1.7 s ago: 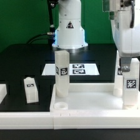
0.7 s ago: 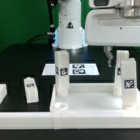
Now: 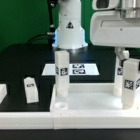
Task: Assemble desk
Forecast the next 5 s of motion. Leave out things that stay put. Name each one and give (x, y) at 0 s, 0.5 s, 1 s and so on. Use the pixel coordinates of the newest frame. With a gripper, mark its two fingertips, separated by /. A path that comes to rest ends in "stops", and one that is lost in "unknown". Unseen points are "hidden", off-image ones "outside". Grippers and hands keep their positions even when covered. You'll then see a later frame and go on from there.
gripper: (127, 67)/outside (130, 66)/(135, 69) (132, 67)/(136, 70) (123, 68)/outside (123, 67)/outside (128, 68)/outside (131, 68)/(132, 71) (129, 67)/(137, 74) (124, 68)/outside (125, 71)/outside (121, 70)/(127, 73)

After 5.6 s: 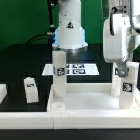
white desk leg: (129, 86) (129, 86) (128, 86) (128, 86) (129, 86) (130, 86) (131, 87) (131, 87) (131, 87) (131, 87) (132, 87)
white desk top: (93, 99) (93, 99) (93, 99) (94, 99) (95, 98) (96, 99) stops
gripper: (127, 71)/(125, 75) (124, 70)/(137, 77) (118, 71)/outside (125, 72)/(136, 75) (131, 71)/(133, 75) (135, 72)/(133, 76) (132, 70)/outside (125, 71)/outside (126, 73)/outside (127, 72)/(134, 75) (133, 72)/(133, 76)

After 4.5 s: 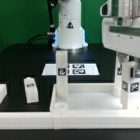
gripper: (127, 72)/(134, 75) (133, 72)/(133, 76) (131, 67)/(132, 75) (120, 54)/(123, 58) (111, 55)/(117, 58) (93, 56)/(99, 58) (60, 58)/(78, 60) (54, 59)/(79, 59) (54, 59)/(79, 59) (50, 59)/(78, 59) (29, 60)/(55, 60)

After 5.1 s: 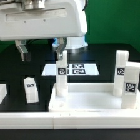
white desk leg: (31, 90) (31, 90) (31, 90) (31, 90) (31, 90) (31, 90) (31, 90) (31, 90) (29, 90) (27, 87) (28, 80)
gripper: (29, 60)/(56, 60) (12, 64)/(38, 64) (7, 65)/(34, 64) (3, 66)/(28, 63) (4, 67)/(28, 64) (2, 66)/(26, 65) (18, 79)/(40, 76) (15, 84)/(37, 82) (16, 85)/(34, 84) (19, 82)/(29, 82) (23, 70)/(32, 70)

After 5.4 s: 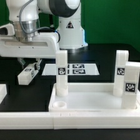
white desk leg: (28, 74) (28, 74) (28, 74) (28, 74) (28, 74) (28, 74) (28, 74) (23, 67) (19, 63) (19, 57) (29, 56)
gripper: (27, 69)/(35, 69) (28, 70)/(35, 70) (18, 64)/(36, 64) (14, 69)/(32, 68) (16, 72)/(33, 74) (16, 72)/(32, 74) (17, 74)/(27, 76) (16, 64)/(24, 65) (11, 60)/(19, 60) (7, 49)/(17, 49) (21, 40)/(33, 41)

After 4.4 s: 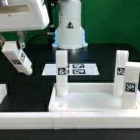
white desk leg: (131, 86) (131, 86) (131, 86) (131, 86) (131, 86) (130, 86) (129, 86) stops
white desk leg: (17, 57) (27, 56) (31, 58) (51, 64) (57, 72) (58, 78) (57, 80) (56, 82) stops
white desk top: (95, 98) (95, 98) (95, 98) (95, 98) (95, 98) (95, 98) (94, 98) stops
gripper: (9, 48)/(19, 48) (15, 43)/(27, 43) (25, 40)/(37, 41) (51, 48)/(64, 48) (50, 53)/(62, 53) (55, 60)/(67, 61) (52, 64)/(64, 65) (52, 64)/(64, 65) (46, 67)/(73, 68) (44, 67)/(72, 67) (48, 67)/(64, 68)

